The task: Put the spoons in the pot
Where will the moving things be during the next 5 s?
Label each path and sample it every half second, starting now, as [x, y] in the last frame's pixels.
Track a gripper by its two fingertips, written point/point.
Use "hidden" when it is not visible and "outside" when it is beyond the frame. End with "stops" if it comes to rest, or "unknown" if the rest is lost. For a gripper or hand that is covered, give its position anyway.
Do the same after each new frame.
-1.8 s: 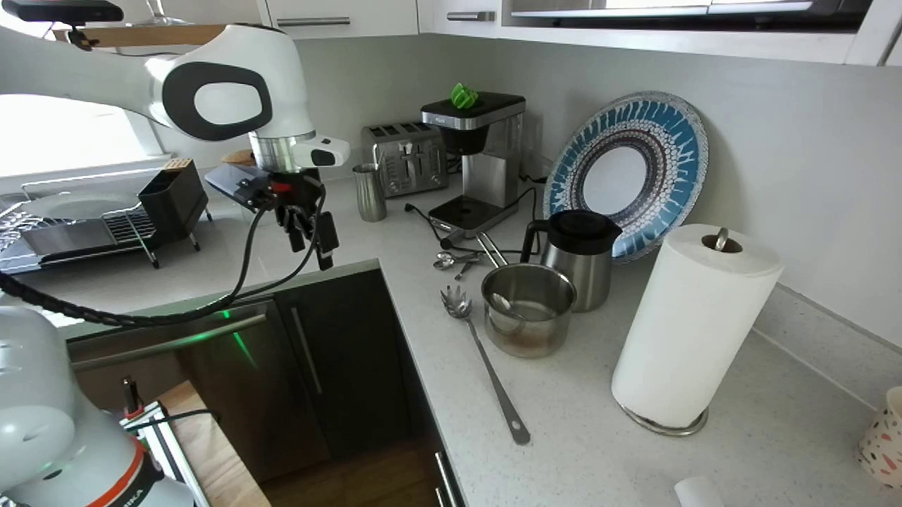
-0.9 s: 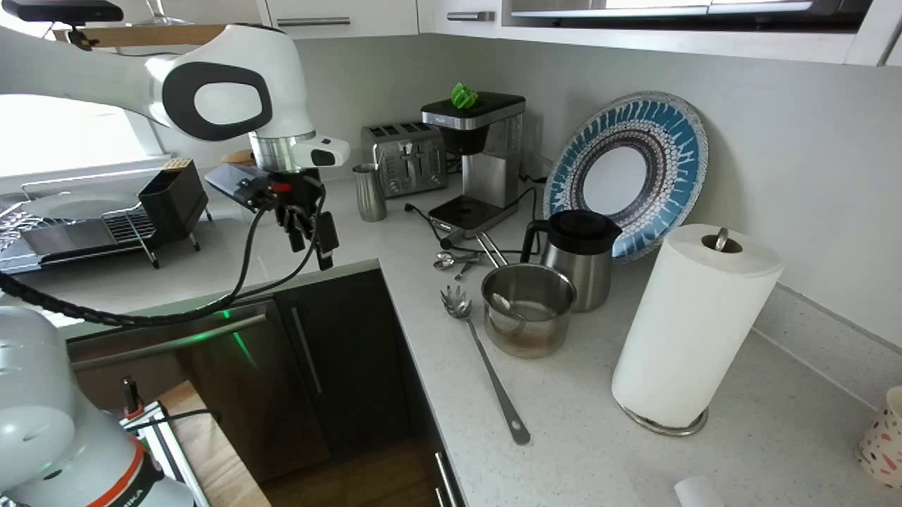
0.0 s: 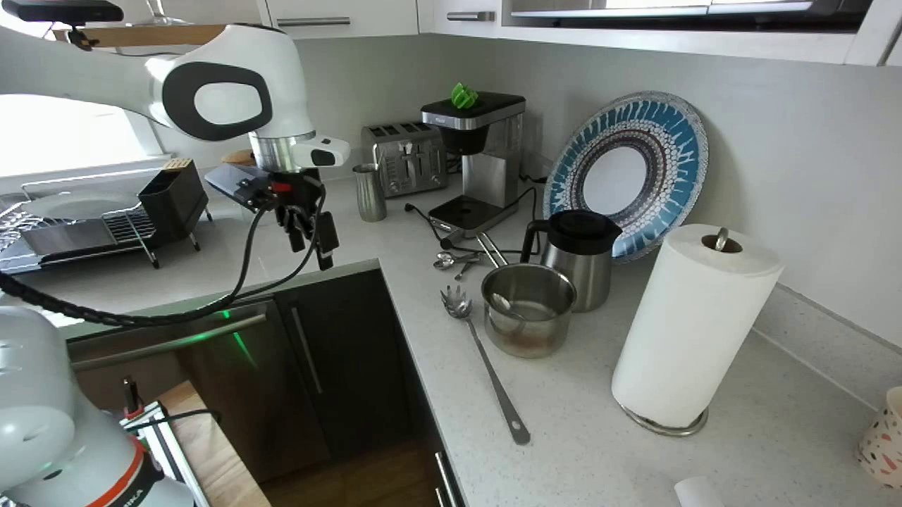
gripper: [328, 268]/[301, 252] [328, 268]/[301, 252] [328, 268]/[301, 252] [371, 261]/[341, 249] [400, 274]/[366, 262] [408, 270]/[377, 257] [450, 245]/[430, 228] [458, 252]/[443, 232] [461, 268]/[452, 253] [461, 269]/[454, 258] [467, 266]/[462, 259]

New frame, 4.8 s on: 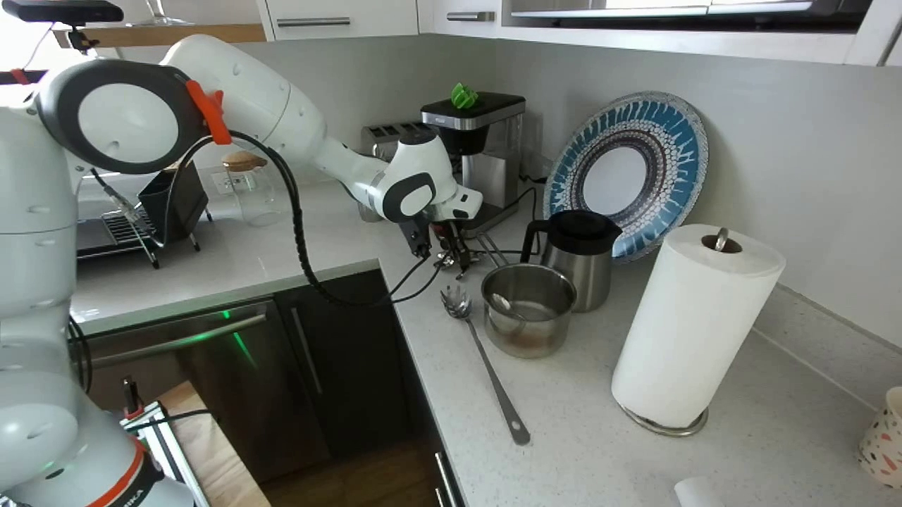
metal measuring spoons: [457, 262] [458, 257] [456, 248] [449, 236] [439, 243] [427, 240] [456, 203] [475, 172] [486, 168] [497, 182] [506, 221]
black power cord: [465, 239] [466, 235] [469, 226] [467, 219] [464, 226] [462, 238] stops
gripper: [465, 268]/[458, 257] [467, 263]/[465, 259] [463, 241]/[461, 238] [453, 215]/[450, 212] [435, 243]/[432, 240] [421, 243]/[418, 240] [450, 194]/[446, 191] [477, 145]/[473, 143] [488, 159]/[485, 156] [494, 164]/[491, 161] [511, 204]/[509, 200]

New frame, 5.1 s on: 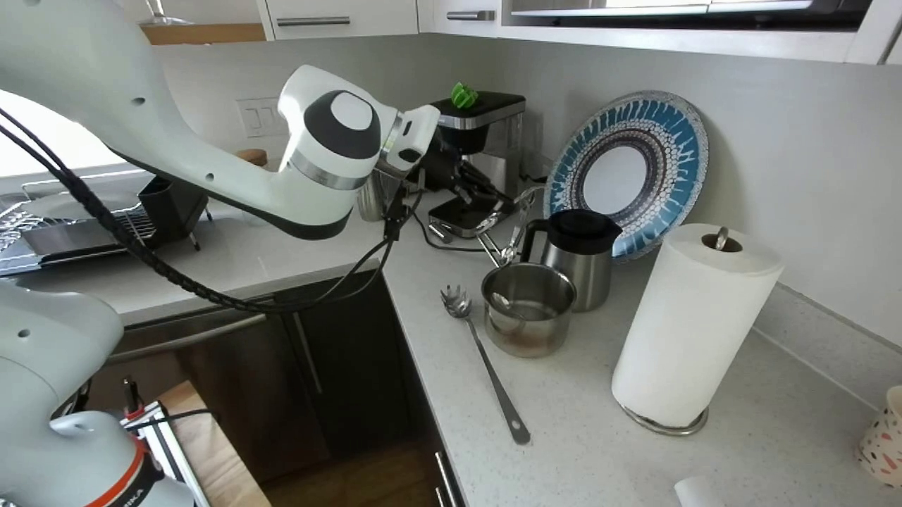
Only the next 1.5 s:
metal measuring spoons: [507, 227] [520, 257] [511, 286] [500, 297]
gripper: [511, 210]/[509, 206] [518, 246]/[516, 241] [519, 281]/[518, 276] [520, 278]/[516, 262]

